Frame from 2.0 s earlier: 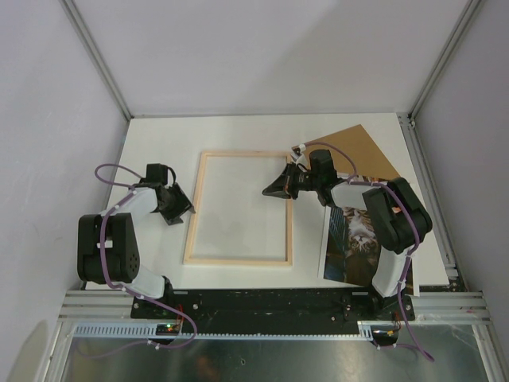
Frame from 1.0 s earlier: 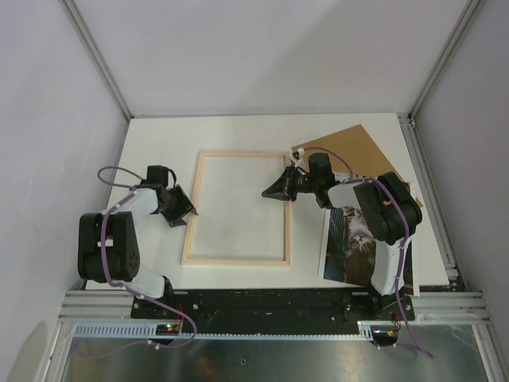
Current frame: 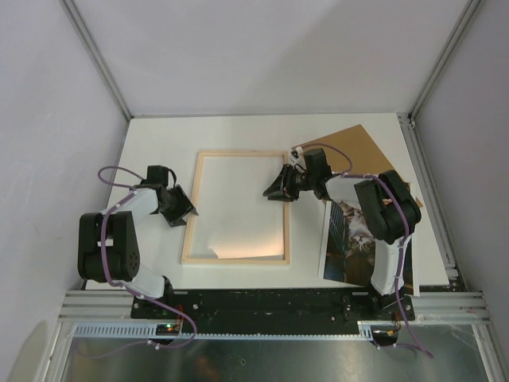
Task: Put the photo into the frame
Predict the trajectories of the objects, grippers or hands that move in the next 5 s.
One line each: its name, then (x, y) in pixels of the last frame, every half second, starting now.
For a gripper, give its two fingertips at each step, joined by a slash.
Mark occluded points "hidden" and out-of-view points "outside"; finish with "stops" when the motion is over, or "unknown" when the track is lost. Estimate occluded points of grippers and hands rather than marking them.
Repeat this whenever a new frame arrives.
light wooden picture frame: (239, 205) (239, 205) (240, 205) (242, 205) (243, 205) (243, 205) (243, 205) (243, 205) (243, 205) (235, 204) (224, 202)
clear pane: (239, 205) (239, 205) (240, 205) (242, 205) (243, 205) (243, 205) (243, 205) (243, 205) (243, 205) (235, 204) (224, 202)
robot's left gripper: (185, 223)/(196, 214) (185, 223)/(196, 214) (185, 223)/(196, 214) (185, 223)/(196, 214) (185, 223)/(196, 214) (186, 222)/(197, 213) (183, 206)/(195, 198) (183, 203)/(196, 194) (184, 202)/(197, 193) stops
robot's right gripper: (265, 194)/(269, 197) (266, 192)/(275, 198) (269, 194)/(281, 200) (273, 192)/(287, 197) (283, 191)/(298, 195) (283, 203)/(298, 205) (286, 213)/(293, 213) (287, 212)/(294, 213) (288, 213)/(294, 213) (281, 212)/(285, 212) (268, 209)/(272, 210)

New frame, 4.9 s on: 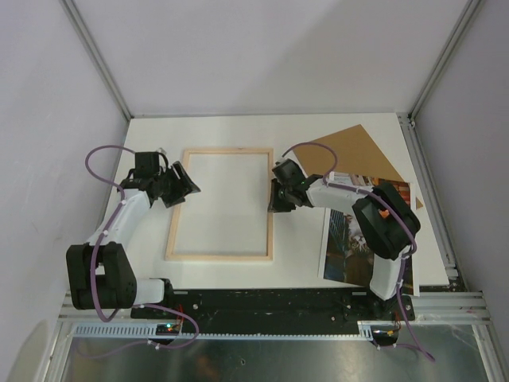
robot's left gripper: (185, 199)/(199, 190) (190, 199)/(204, 190) (239, 201)/(253, 197) (304, 215)/(319, 215) (316, 219)/(330, 218) (322, 219)/(335, 217) (325, 219)/(338, 217) (326, 224)/(337, 220) (326, 227)/(335, 223) (331, 222)/(338, 217) (332, 224)/(336, 221)
robot's right gripper: (270, 210)/(273, 210) (259, 208)/(271, 209) (331, 173)/(350, 184) (380, 207)/(398, 227) (380, 202)/(396, 222) (376, 204)/(391, 223) (369, 201)/(385, 219) (367, 200)/(383, 218) (364, 199)/(380, 217) (362, 199)/(377, 217) (359, 199)/(374, 217)

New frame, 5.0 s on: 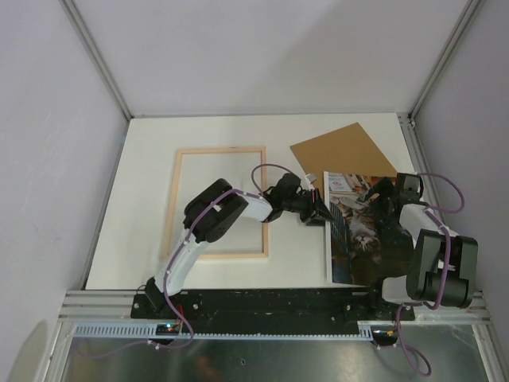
cat photo with white back: (370, 228) (370, 226) (326, 190) (291, 182) (265, 181) (251, 178) (248, 176) (247, 176) (244, 177) (251, 164) (269, 147)
robot's left gripper: (332, 224)/(336, 221) (338, 221)/(338, 221) (305, 182)/(305, 182) (268, 185)/(268, 185) (253, 175)/(253, 175) (248, 169)/(248, 169) (247, 169)/(247, 169) (247, 169)/(247, 169) (237, 170)/(251, 158) (193, 110)/(209, 96) (167, 124)/(183, 106)
robot's right gripper: (359, 199)/(374, 217) (357, 200)/(373, 217) (345, 178)/(365, 192) (309, 179)/(333, 185) (260, 189)/(288, 179) (243, 207)/(272, 187) (238, 208)/(259, 188) (254, 198)/(261, 190) (259, 187)/(259, 187) (260, 159)/(260, 159) (307, 148)/(307, 148)

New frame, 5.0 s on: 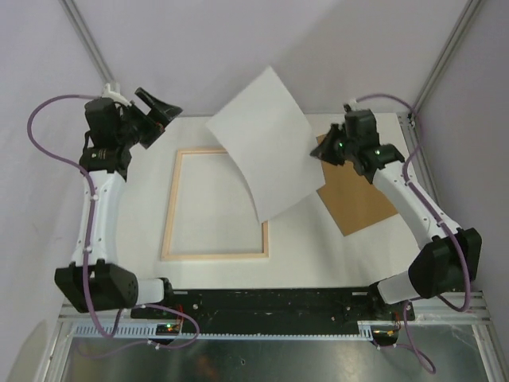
light wooden picture frame: (219, 201) (219, 201) (223, 201) (228, 201) (235, 200) (243, 200) (246, 199) (246, 199) (249, 199) (242, 199) (230, 192)
clear pane: (219, 201) (219, 201) (223, 201) (228, 201) (235, 200) (243, 200) (246, 199) hidden hidden hidden hidden
cat photo with white back: (270, 146) (264, 195) (260, 196) (256, 196) (251, 197) (244, 199) (245, 199) (246, 200) (250, 199) (242, 199) (230, 193)
robot's left gripper: (164, 127)/(179, 109) (156, 180)/(167, 164) (158, 201)/(159, 200) (170, 200)/(170, 200) (183, 200)/(183, 200) (192, 200)/(192, 200) (195, 201)/(195, 201) (195, 200)/(195, 200) (198, 194)/(199, 194) (199, 191)/(200, 191) (200, 185)/(200, 184)
robot's right gripper: (311, 154)/(311, 154) (297, 192)/(297, 192) (284, 203)/(284, 203) (293, 194)/(293, 194) (286, 203)/(286, 203) (279, 207)/(279, 207) (277, 207)/(277, 207) (283, 193)/(298, 200) (290, 205)/(308, 210) (275, 214)/(293, 216) (262, 209)/(280, 210)

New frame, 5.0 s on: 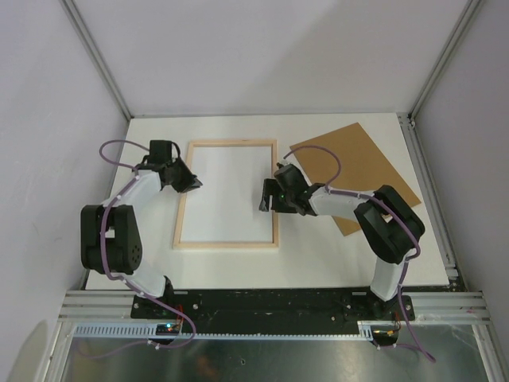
brown backing board: (353, 175) (353, 175) (351, 176) (346, 178) (342, 183) (337, 193) stops
robot's left gripper: (200, 185)/(201, 184) (216, 183)/(219, 181) (268, 190)/(272, 188) (276, 189)/(280, 188) (277, 191)/(281, 189) (282, 190)/(288, 187) (291, 195)/(299, 192) (288, 197)/(299, 194) (292, 193)/(303, 190) stops
robot's right gripper: (261, 208)/(279, 209) (290, 182)/(311, 186) (349, 177)/(369, 189) (346, 197)/(365, 209) (319, 211)/(340, 221) (337, 201)/(355, 214) (384, 192)/(399, 209) (382, 188)/(397, 206) (370, 180)/(386, 195) (365, 177)/(382, 191) (362, 177)/(379, 191)

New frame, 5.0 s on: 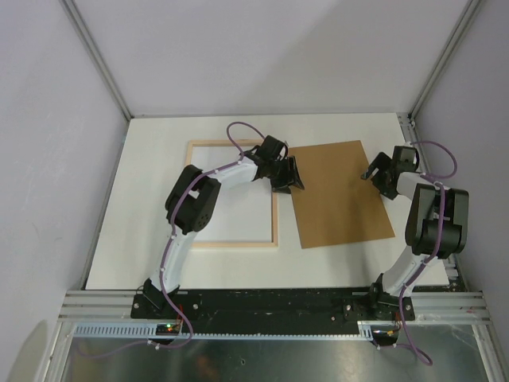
brown backing board: (337, 193) (336, 193) (335, 192) (323, 193) (307, 195) (303, 195) (301, 195) (299, 195) (297, 185) stops
robot's left gripper: (293, 192)/(304, 189) (291, 193)/(303, 189) (292, 190)/(304, 186) (289, 184)/(301, 180) (266, 194)/(278, 190) (260, 197)/(273, 194) (259, 199)/(273, 195) (259, 201)/(272, 196) (266, 172)/(277, 167) (274, 171)/(280, 167) (276, 181)/(276, 181)
robot's right gripper: (362, 178)/(379, 191) (360, 178)/(377, 191) (360, 178)/(377, 191) (353, 180)/(371, 192) (329, 182)/(349, 191) (325, 181)/(344, 190) (323, 181)/(343, 189) (321, 180)/(340, 189) (317, 181)/(336, 190) (301, 178)/(318, 187) (298, 185)/(318, 192)

